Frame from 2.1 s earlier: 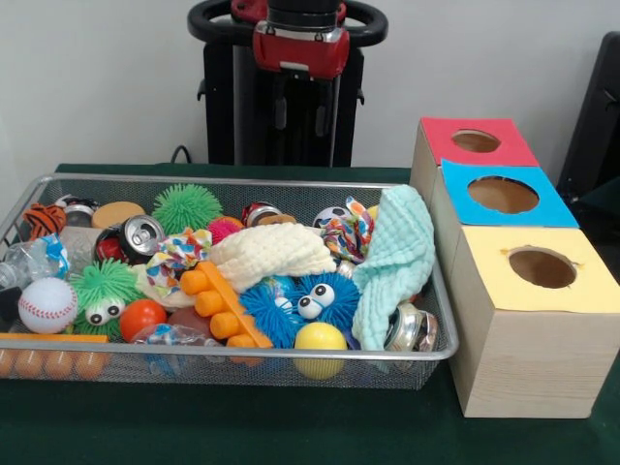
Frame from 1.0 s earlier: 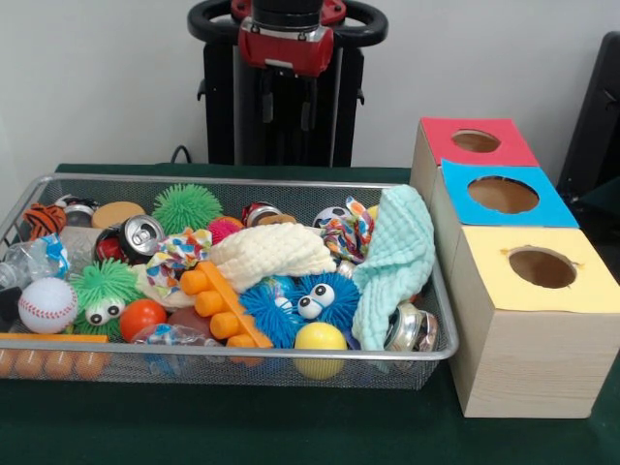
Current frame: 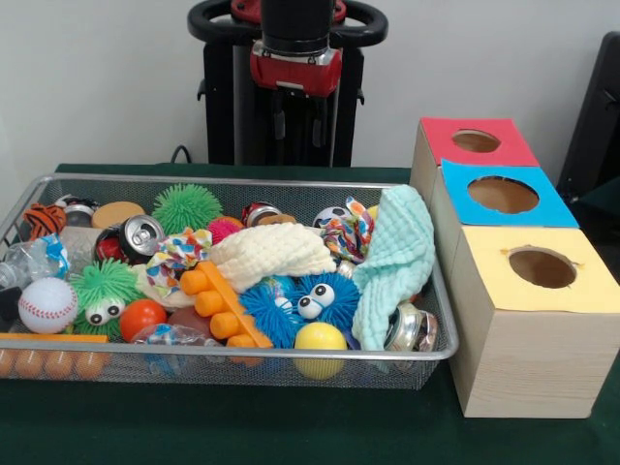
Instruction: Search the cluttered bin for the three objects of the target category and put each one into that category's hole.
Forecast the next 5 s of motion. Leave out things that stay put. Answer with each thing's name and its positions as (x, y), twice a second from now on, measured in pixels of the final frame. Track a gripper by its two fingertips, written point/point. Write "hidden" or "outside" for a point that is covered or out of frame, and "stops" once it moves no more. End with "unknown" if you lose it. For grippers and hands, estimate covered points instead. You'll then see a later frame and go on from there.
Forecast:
gripper: (310, 141)/(279, 136) (317, 143)/(286, 138) (318, 144)/(287, 139) (319, 144)/(288, 140) (329, 151)/(299, 147) (334, 163)/(305, 159) (334, 169)/(305, 165) (328, 181)/(298, 177) (325, 200)/(293, 196) (338, 217)/(306, 213) (357, 219)/(326, 216)

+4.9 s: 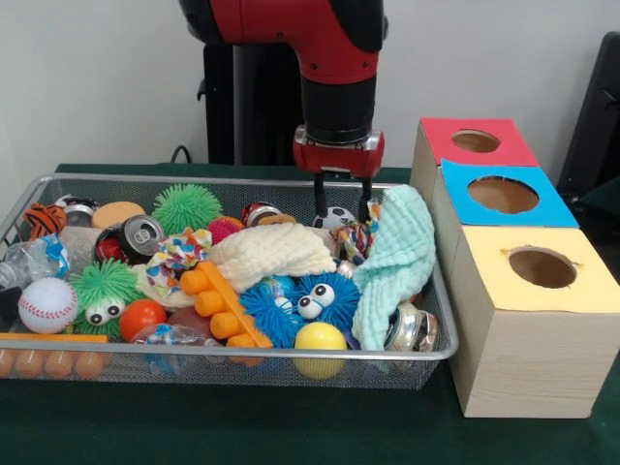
crumpled colorful polka-dot paper: (356, 234) (359, 232) (359, 234) (359, 238) (359, 243) (361, 244) (363, 244) (359, 242) (346, 235) (333, 223) (332, 205)
gripper: (353, 218)/(322, 215) (364, 222)/(333, 220) (359, 223)/(327, 221) (358, 227)/(327, 224) (365, 239)/(333, 237) (353, 240)/(349, 240) (358, 243)/(358, 243) (350, 240)/(350, 240) (326, 235)/(326, 235) (319, 223)/(319, 223) (318, 206)/(318, 206)

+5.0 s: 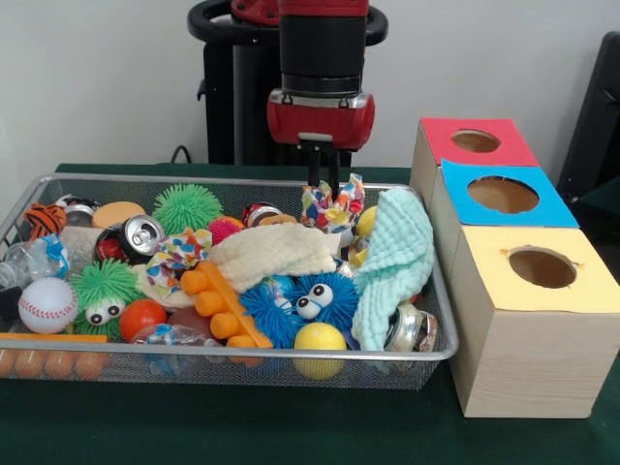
crumpled colorful polka-dot paper: (332, 205) (337, 186) (361, 174) (399, 167) (433, 162) (471, 155) (457, 188) (458, 237) (532, 256) (547, 261) (519, 258)
gripper: (318, 205)/(318, 205) (322, 189)/(322, 189) (348, 175)/(348, 175) (378, 171)/(378, 171) (414, 166)/(414, 166) (448, 158)/(448, 158) (432, 187)/(432, 187) (429, 243)/(429, 243) (505, 257)/(505, 257) (525, 258)/(525, 258) (489, 256)/(489, 256)

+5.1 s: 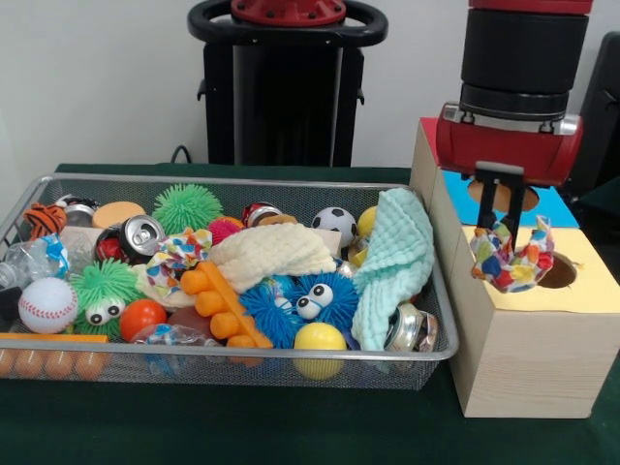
crumpled colorful polka-dot paper: (511, 257) (514, 249) (531, 248) (536, 246) (511, 244) (498, 242) (511, 241) (531, 246) (544, 254) stops
gripper: (485, 254)/(485, 254) (483, 244)/(483, 244) (503, 244)/(503, 244) (512, 242)/(512, 242) (489, 239)/(489, 239) (472, 235)/(472, 235) (487, 234)/(487, 234) (513, 240)/(513, 240) (523, 244)/(523, 244) stops

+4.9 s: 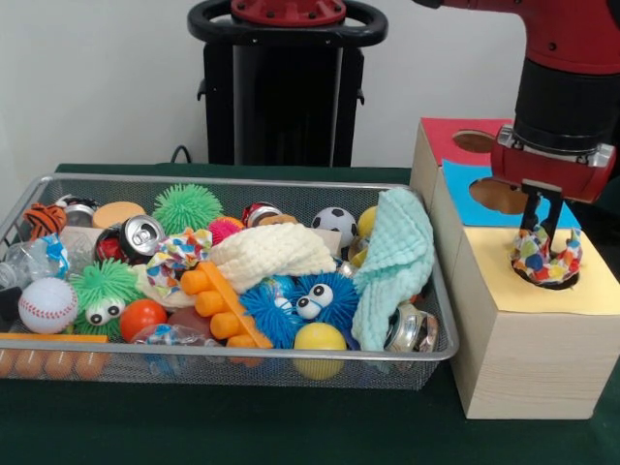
crumpled colorful polka-dot paper: (545, 257) (544, 260) (543, 261) (548, 276) hidden hidden hidden hidden hidden hidden hidden
gripper: (525, 247)/(525, 247) (525, 248)/(525, 248) (525, 250)/(525, 250) (537, 301)/(537, 301) (535, 321)/(535, 321) (534, 320)/(531, 319) (533, 320)/(529, 319) (510, 317)/(500, 312) (526, 292)/(510, 285) (546, 262)/(518, 252) (575, 242)/(529, 228)

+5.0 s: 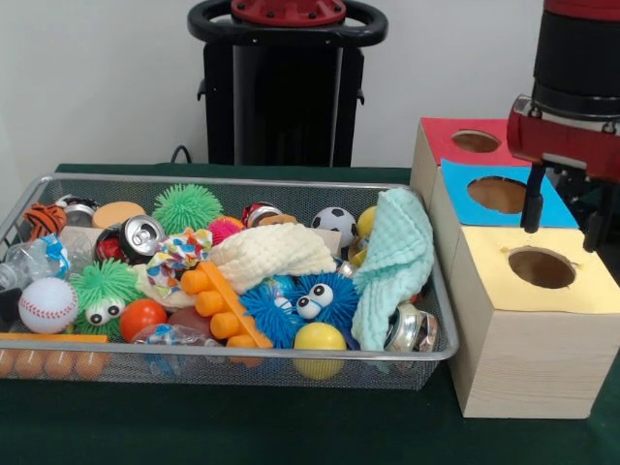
gripper: (573, 245)/(526, 231) (580, 199)/(530, 187) (465, 168)/(418, 155) (347, 178)/(307, 162) (328, 197)/(288, 179) (314, 208)/(276, 191) (251, 200)/(213, 183) (201, 204)/(166, 187) (216, 229)/(181, 214) (253, 239)/(219, 226) (240, 237)/(206, 224)

